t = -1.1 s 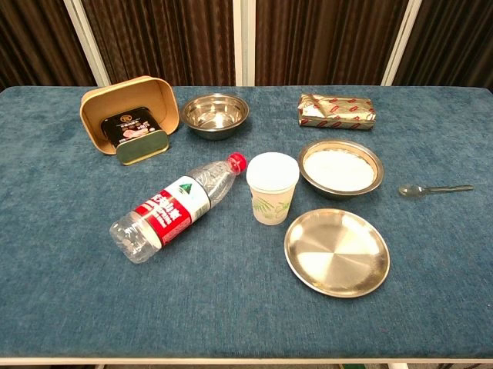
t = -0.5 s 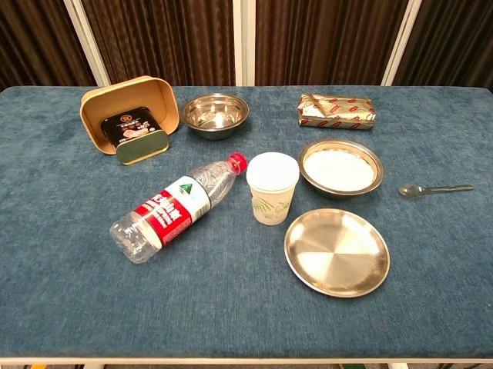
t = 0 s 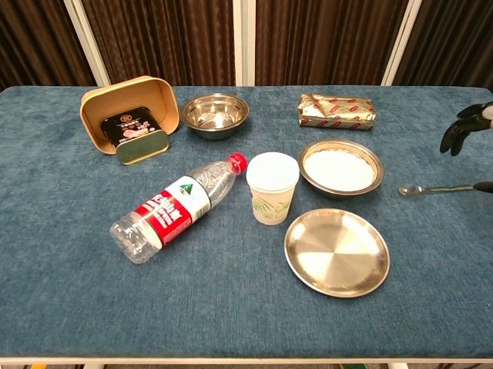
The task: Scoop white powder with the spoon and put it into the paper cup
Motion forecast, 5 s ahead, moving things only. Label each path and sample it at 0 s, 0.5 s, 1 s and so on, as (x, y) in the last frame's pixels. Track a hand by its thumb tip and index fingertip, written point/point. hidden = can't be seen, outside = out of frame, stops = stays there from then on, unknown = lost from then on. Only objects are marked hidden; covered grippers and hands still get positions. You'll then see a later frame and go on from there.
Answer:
clear plastic spoon: (434, 190) (434, 190) (434, 190) (434, 190) (431, 179) (415, 135) (365, 151) (354, 158) (349, 162) (359, 153) (354, 138)
right robot hand: (474, 186)/(454, 153) (446, 189)/(439, 171) (443, 193)/(443, 181) (441, 193)/(444, 185) (437, 183)/(441, 175) (425, 135)/(428, 126) (377, 148)/(380, 138) (366, 154)/(367, 142) (360, 160)/(363, 150) (372, 151)/(375, 142) (367, 136)/(370, 128)

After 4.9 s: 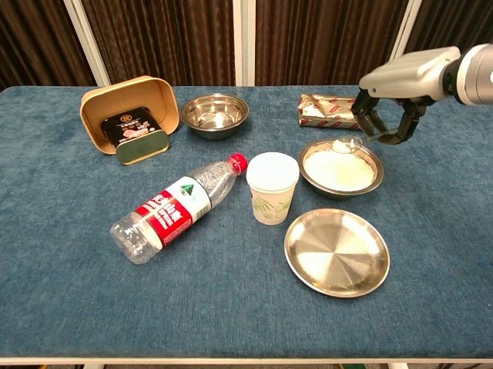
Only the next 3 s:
clear plastic spoon: (365, 140) (308, 131) (298, 139) (287, 142) (290, 143) (292, 143) (318, 157)
right robot hand: (378, 138)/(381, 130) (324, 128)/(327, 119) (313, 131)/(313, 118) (301, 130)/(299, 118) (304, 133)/(301, 120) (306, 135)/(303, 122) (331, 158)/(333, 144)

